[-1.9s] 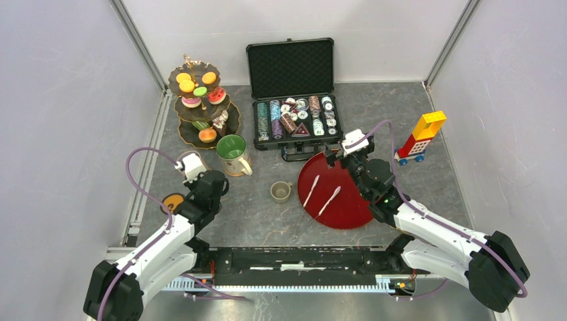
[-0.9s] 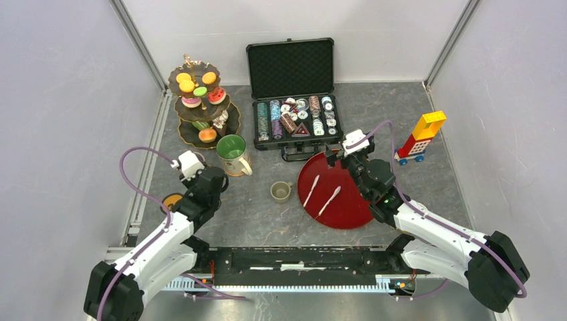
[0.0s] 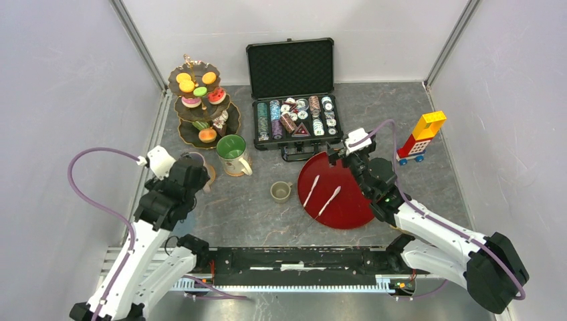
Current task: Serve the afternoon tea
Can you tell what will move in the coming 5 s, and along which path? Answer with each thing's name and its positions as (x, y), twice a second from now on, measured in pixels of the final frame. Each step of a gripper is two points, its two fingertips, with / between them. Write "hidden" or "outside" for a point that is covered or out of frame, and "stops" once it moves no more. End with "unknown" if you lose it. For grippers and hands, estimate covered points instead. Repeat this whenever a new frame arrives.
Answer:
robot's left gripper: (174, 189)/(196, 172) (152, 207)/(165, 183) (168, 223)/(174, 198) (179, 227)/(183, 206) (194, 218)/(195, 206) (170, 219)/(171, 193) (172, 234)/(172, 210) (180, 222)/(180, 201) (176, 221)/(179, 197) (157, 220)/(159, 197) (164, 217)/(169, 196)

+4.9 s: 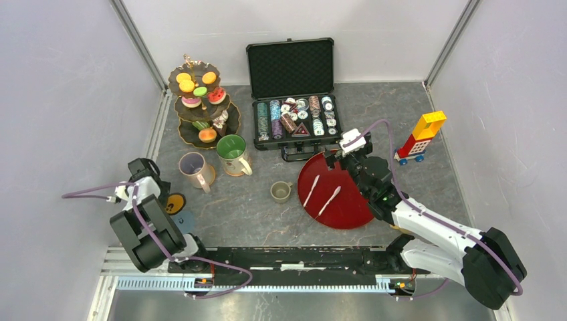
blue round coaster: (183, 222) (186, 226) (190, 230) (195, 228) (197, 226) (198, 226) (198, 226) (208, 227) hidden hidden hidden
robot's left gripper: (162, 219)/(166, 197) (180, 219)/(187, 198) (174, 235)/(179, 211) (187, 237)/(187, 213) (200, 232)/(203, 207) (180, 227)/(183, 201) (180, 236)/(179, 211) (195, 222)/(194, 199) (176, 215)/(181, 189) (162, 175)/(181, 154) (173, 161)/(200, 154)
robot's right gripper: (325, 145)/(350, 133) (325, 146)/(350, 133) (323, 147)/(348, 134) (323, 146)/(348, 133) (322, 147)/(347, 133) (314, 148)/(338, 133) (313, 148)/(336, 133) (313, 148)/(336, 133) (297, 156)/(318, 138) (227, 200)/(241, 174) (206, 230)/(218, 205)

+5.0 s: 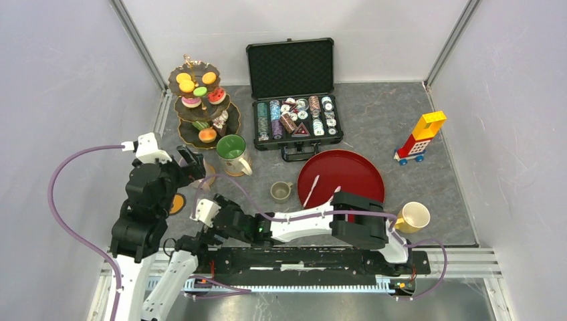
blue round coaster: hidden hidden (214, 228) (214, 228) (215, 227) (215, 227) (213, 229) (209, 229) (208, 219) (208, 207) (208, 206)
robot's left gripper: (173, 162)/(200, 154) (176, 162)/(204, 154) (178, 161)/(205, 155) (178, 162)/(206, 155) (179, 162)/(206, 155) (180, 163)/(207, 156) (180, 163)/(207, 156) (180, 163)/(207, 157) (179, 163)/(206, 157) (180, 163)/(207, 157) (179, 197)/(203, 182)
robot's right gripper: (206, 230)/(218, 205) (206, 231)/(218, 206) (216, 242)/(223, 216) (212, 242)/(217, 216) (217, 220)/(227, 201) (227, 211)/(240, 193) (222, 240)/(227, 215) (214, 240)/(219, 215) (205, 230)/(214, 207) (214, 209)/(228, 191) (232, 213)/(246, 190)

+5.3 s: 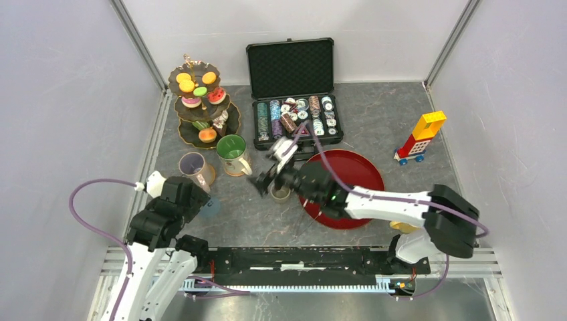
blue round coaster: (208, 206) (210, 206) (214, 205) (217, 205) (231, 202) (236, 200) (236, 200) (236, 200) hidden hidden hidden
robot's left gripper: (186, 214)/(204, 194) (192, 212)/(196, 203) (187, 217)/(189, 207) (196, 207)/(197, 200) (216, 209)/(218, 204) (217, 213)/(222, 203) (206, 189)/(220, 174) (181, 153)/(206, 147) (170, 162)/(197, 155) stops
robot's right gripper: (248, 176)/(266, 155) (311, 131)/(334, 119) (326, 144)/(347, 135) (325, 144)/(346, 134) (323, 146)/(343, 135) (297, 157)/(316, 141) (262, 183)/(280, 164) (227, 202)/(248, 186) (216, 199)/(238, 186) (221, 200)/(241, 187) (239, 200)/(259, 188)

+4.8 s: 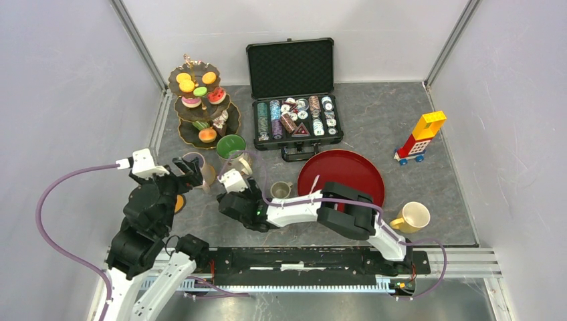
robot's left gripper: (169, 164)/(196, 157) (170, 164)/(197, 157) (170, 164)/(198, 158) (172, 164)/(200, 158) (174, 164)/(202, 158) (176, 163)/(204, 158) (177, 163)/(205, 159) stops
robot's right gripper: (232, 200)/(252, 189) (242, 200)/(262, 186) (257, 195)/(280, 176) (343, 191)/(373, 188) (376, 190)/(405, 196) (384, 184)/(413, 193) (390, 198)/(411, 208) (399, 202)/(410, 209) (405, 203)/(406, 204) (404, 193)/(407, 194) (370, 172)/(372, 172)

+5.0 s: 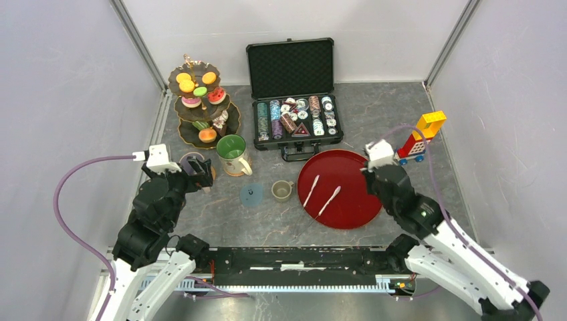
yellow mug: hidden (285, 192) (256, 189) (252, 188) (249, 188) stops
robot's left gripper: (181, 162)/(209, 158) (181, 163)/(208, 158) (164, 168)/(191, 161) (162, 168)/(190, 161) (163, 168)/(190, 161) (163, 168)/(190, 161) (166, 167)/(194, 160) (179, 162)/(207, 156) (177, 159)/(205, 152) (148, 179)/(167, 159) (165, 207)/(175, 186)
robot's right gripper: (365, 171)/(367, 171) (269, 193)/(270, 191) (239, 190)/(241, 188) (241, 192)/(243, 190) (241, 193)/(242, 192) (237, 193)/(241, 189) (235, 194)/(247, 180) (267, 158)/(287, 143) (313, 143)/(337, 132) (312, 150)/(334, 137) (316, 153)/(338, 139)

